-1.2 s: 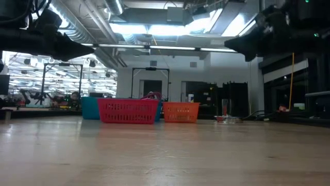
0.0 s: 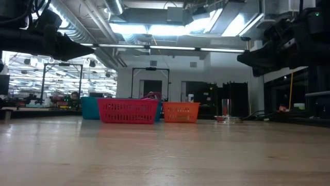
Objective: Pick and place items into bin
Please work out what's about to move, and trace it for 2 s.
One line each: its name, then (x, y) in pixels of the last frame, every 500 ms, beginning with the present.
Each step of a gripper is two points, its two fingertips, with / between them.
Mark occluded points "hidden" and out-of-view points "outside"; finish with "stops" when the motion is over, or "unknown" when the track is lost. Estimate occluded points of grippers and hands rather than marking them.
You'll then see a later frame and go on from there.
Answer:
robot's right gripper: (237, 58)/(237, 58) (253, 52)/(253, 52) (270, 49)/(270, 49) stops

